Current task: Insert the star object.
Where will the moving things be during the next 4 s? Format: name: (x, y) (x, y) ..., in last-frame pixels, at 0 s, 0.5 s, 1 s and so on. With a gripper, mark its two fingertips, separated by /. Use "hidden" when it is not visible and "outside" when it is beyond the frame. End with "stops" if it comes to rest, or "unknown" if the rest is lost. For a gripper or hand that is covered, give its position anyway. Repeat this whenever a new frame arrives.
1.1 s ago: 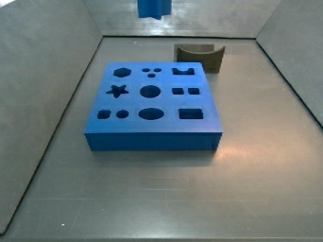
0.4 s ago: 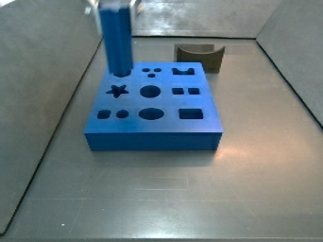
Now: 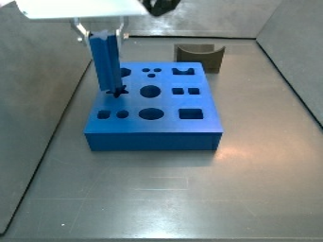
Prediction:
blue star-shaped peg: (106, 62) (107, 67) (111, 68) (114, 68) (117, 68) (119, 69) (120, 72) (121, 76) (119, 86)
gripper: (117, 54)/(96, 56) (117, 61)/(96, 62) (121, 63)/(101, 62) (121, 64)/(102, 61) (129, 60)/(110, 58) (130, 64)/(111, 61) (130, 64)/(111, 61) (132, 75)/(114, 72) (129, 87)/(113, 84)

